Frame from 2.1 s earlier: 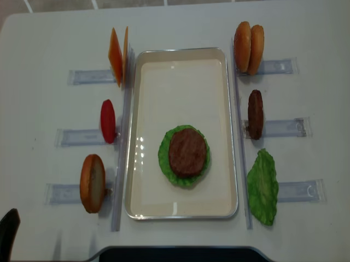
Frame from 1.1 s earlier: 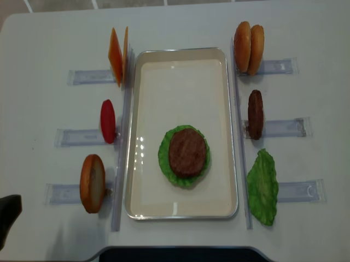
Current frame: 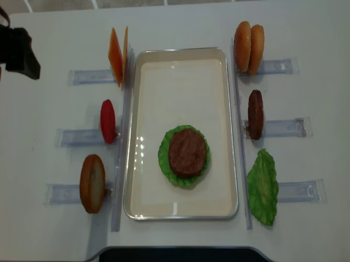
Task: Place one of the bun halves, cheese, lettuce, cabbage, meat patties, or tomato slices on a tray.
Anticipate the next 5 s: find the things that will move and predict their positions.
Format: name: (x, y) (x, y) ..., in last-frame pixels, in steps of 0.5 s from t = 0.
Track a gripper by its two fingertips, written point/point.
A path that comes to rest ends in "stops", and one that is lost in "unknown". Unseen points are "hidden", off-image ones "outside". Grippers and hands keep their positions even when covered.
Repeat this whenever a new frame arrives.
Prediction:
black gripper: (0, 81)/(38, 79) (18, 63)/(52, 61) (36, 45)/(66, 44) (59, 32)/(86, 31) (95, 37)/(122, 40) (105, 42)/(132, 45) (116, 46)/(141, 48) (119, 50)/(144, 52) (118, 55)/(141, 58) (118, 57)/(134, 60) (118, 58)/(124, 59)

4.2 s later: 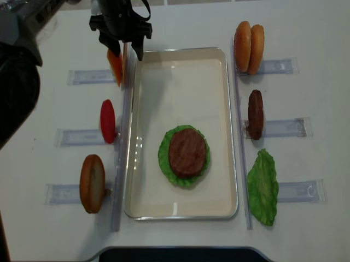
orange cheese slice: (125, 57) (123, 57) (120, 57) (117, 53) (114, 49) (113, 43) (118, 36) (120, 64) (146, 86) (171, 108) (188, 124)
black gripper: (118, 57)/(141, 61) (118, 57)/(131, 60) (118, 58)/(121, 59) (114, 53)/(117, 54) (111, 47)/(114, 48) (109, 41)/(112, 42) (113, 37)/(115, 39) (115, 66)/(118, 67) (140, 90)/(143, 91) (164, 115)/(168, 115) (181, 132)/(184, 131)

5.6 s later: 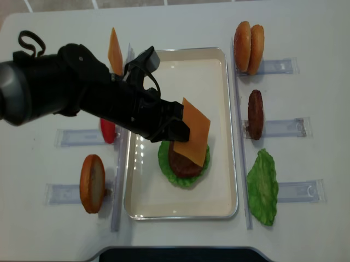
orange cheese slice: (192, 132) (193, 136) (193, 138) (192, 140) (191, 141) (191, 141) (190, 142) (189, 144) (188, 147) stops
black gripper: (185, 140)/(188, 139) (186, 144)/(189, 143) (185, 146)/(189, 145) (184, 147)/(188, 147) (184, 147)/(188, 147) (184, 147)/(188, 146) (182, 148)/(189, 147) (176, 150)/(190, 148) (165, 150)/(187, 148) (152, 148)/(175, 146) (123, 133)/(149, 138)

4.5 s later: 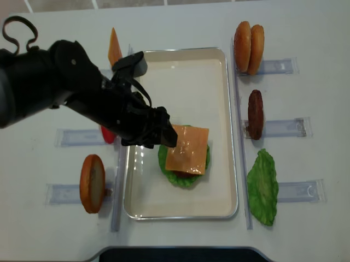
black gripper: (151, 148)/(174, 146) (122, 132)/(147, 137) (99, 114)/(126, 124) (83, 94)/(112, 105) (41, 88)/(71, 91) (16, 89)/(47, 87) (6, 106)/(37, 102) (0, 136)/(24, 131) (0, 182)/(6, 175) (0, 209)/(2, 204) (0, 215)/(4, 211)

